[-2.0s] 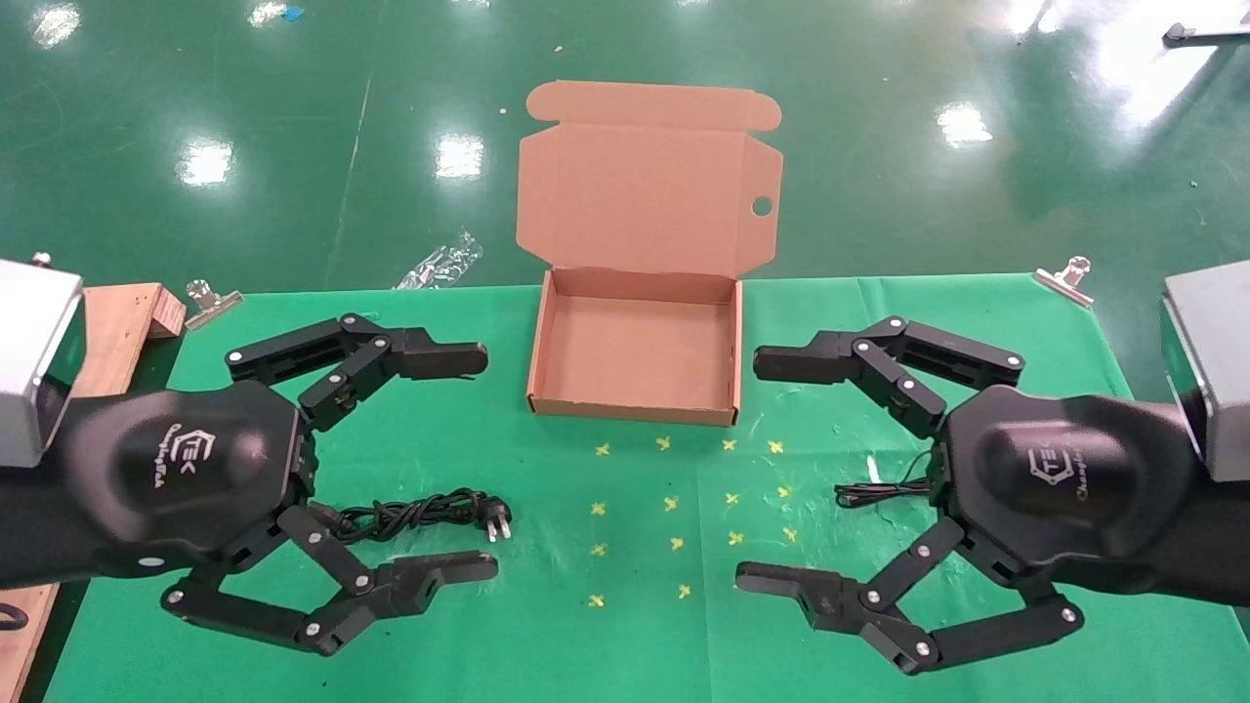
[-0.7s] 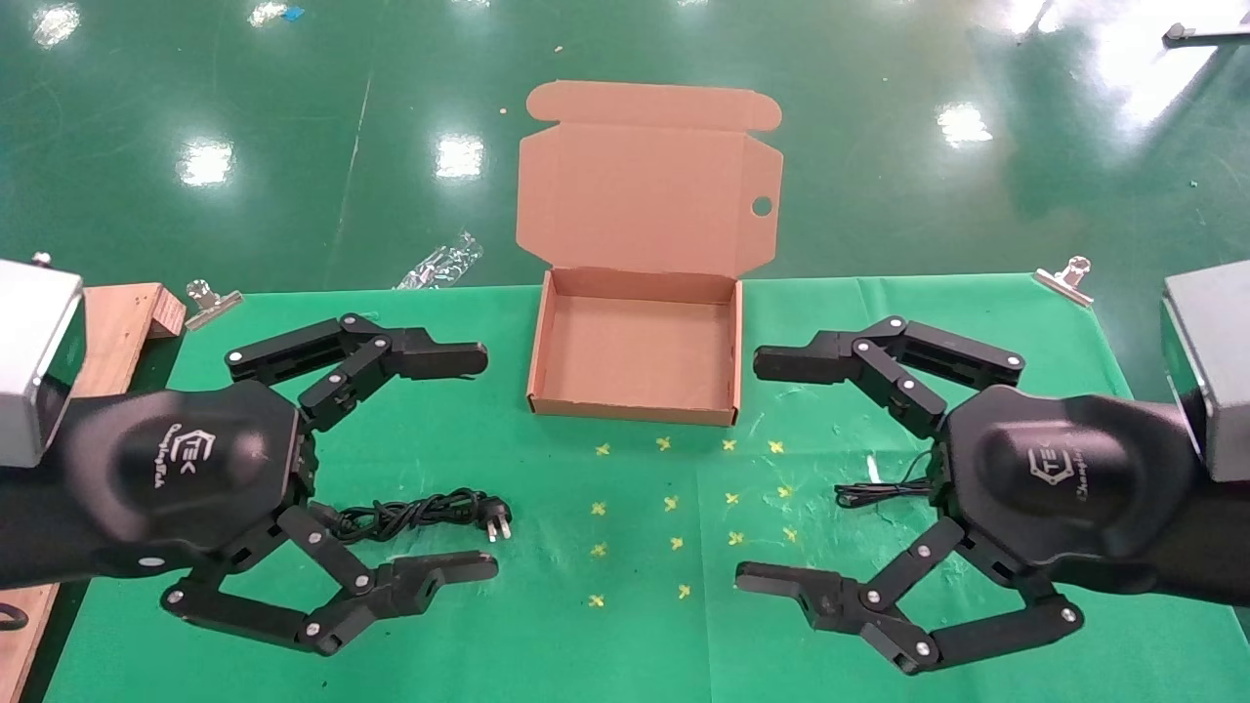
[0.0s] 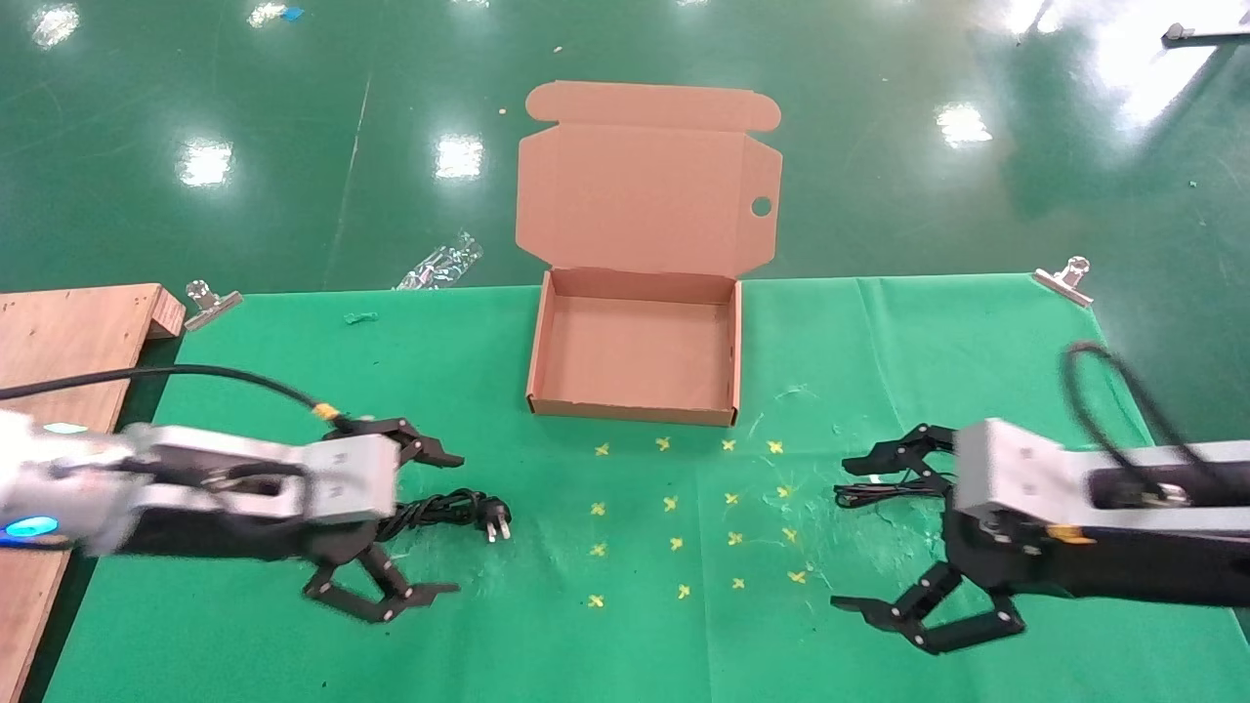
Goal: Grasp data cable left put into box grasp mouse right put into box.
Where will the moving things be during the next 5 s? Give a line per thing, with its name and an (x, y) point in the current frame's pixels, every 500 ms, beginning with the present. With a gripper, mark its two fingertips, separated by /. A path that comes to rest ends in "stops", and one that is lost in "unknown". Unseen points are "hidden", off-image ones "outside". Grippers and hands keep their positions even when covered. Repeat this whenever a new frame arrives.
robot's left gripper: (460, 587)/(467, 487) (468, 571)/(468, 491) (435, 543)/(431, 469) (422, 539)/(418, 467) (421, 539)/(417, 467) (421, 539)/(417, 467) (421, 539)/(417, 467) (421, 538)/(417, 468) (424, 531)/(421, 475) (428, 517)/(426, 490) (428, 508)/(427, 493)
robot's right gripper: (849, 576)/(859, 475) (859, 572)/(878, 485) (851, 573)/(872, 488) (888, 572)/(910, 492) (933, 543)/(949, 469) (909, 513)/(924, 444) (922, 510)/(939, 443) (924, 508)/(940, 443) (920, 502)/(933, 450) (918, 488)/(925, 463) (921, 474)/(922, 467)

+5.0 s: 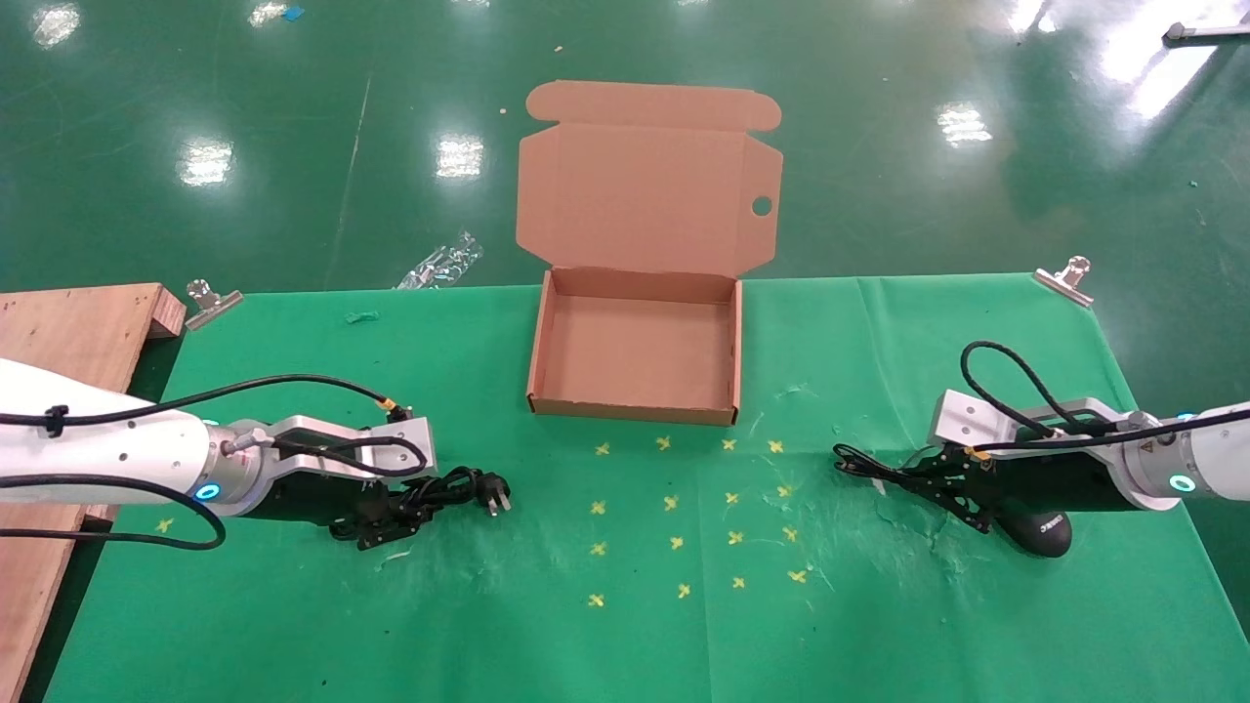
bundled black power cable: (420, 502) (488, 447) (619, 378) (651, 312) (645, 330) (638, 348) stops
black wired mouse: (1018, 512) (973, 450) (932, 375) (960, 392) (836, 361) (712, 330) (666, 345) (645, 367) (646, 378) stops
robot's left gripper: (428, 508)/(427, 493) (462, 470)/(462, 453) (647, 375)/(646, 358) (651, 333)/(651, 319) (642, 334)/(642, 315) (447, 216)/(426, 177) (377, 194)/(335, 133) stops
robot's right gripper: (921, 474)/(922, 467) (943, 376)/(945, 372) (1010, 261)/(1013, 255) (1050, 232)/(1054, 225) (1014, 226)/(1017, 219) (820, 260)/(822, 254) (687, 294)/(688, 288) (703, 316)/(704, 311) (703, 320)/(705, 303) (694, 337)/(703, 292) (698, 360)/(722, 282)

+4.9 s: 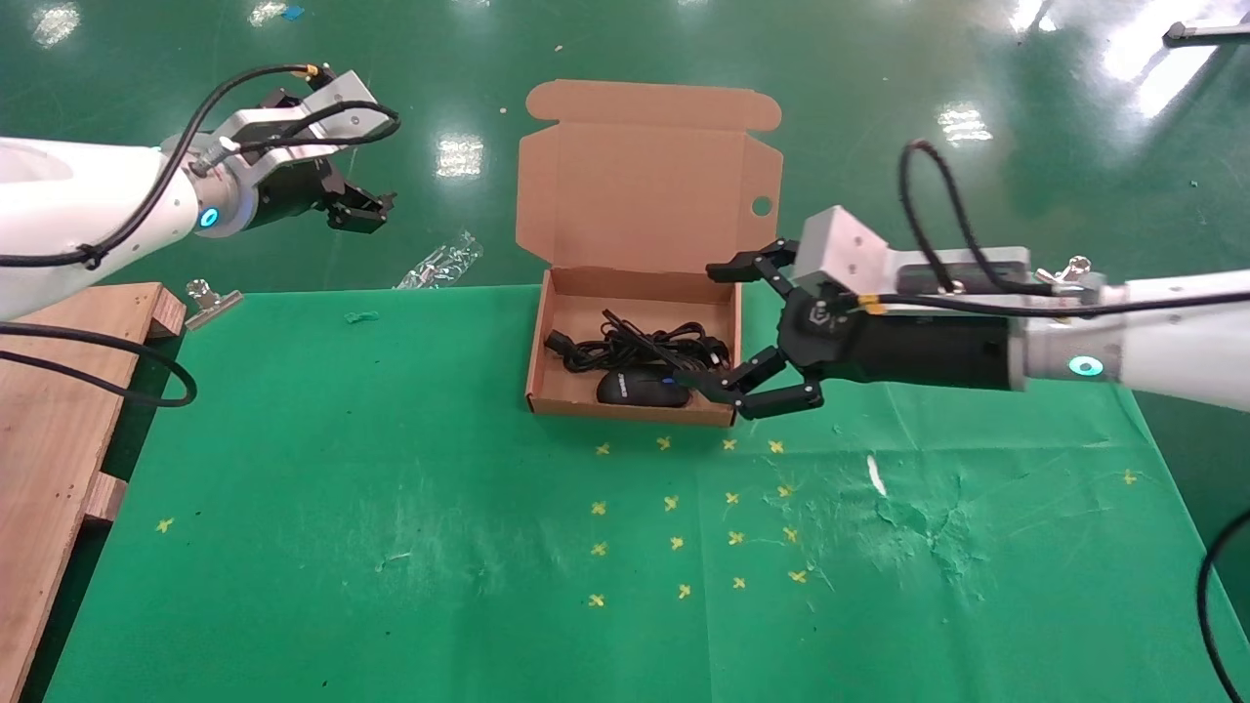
robot's left gripper: (377, 197)/(330, 129) (384, 225)/(338, 160) (432, 329)/(388, 272) (489, 401)/(451, 340) (519, 455)/(492, 367) (478, 549)/(473, 389) (465, 567)/(465, 395) (472, 557)/(470, 392) stops
robot's right gripper: (695, 355)/(717, 283) (715, 386)/(743, 290) (752, 460)/(773, 332) (782, 539)/(791, 378) stops

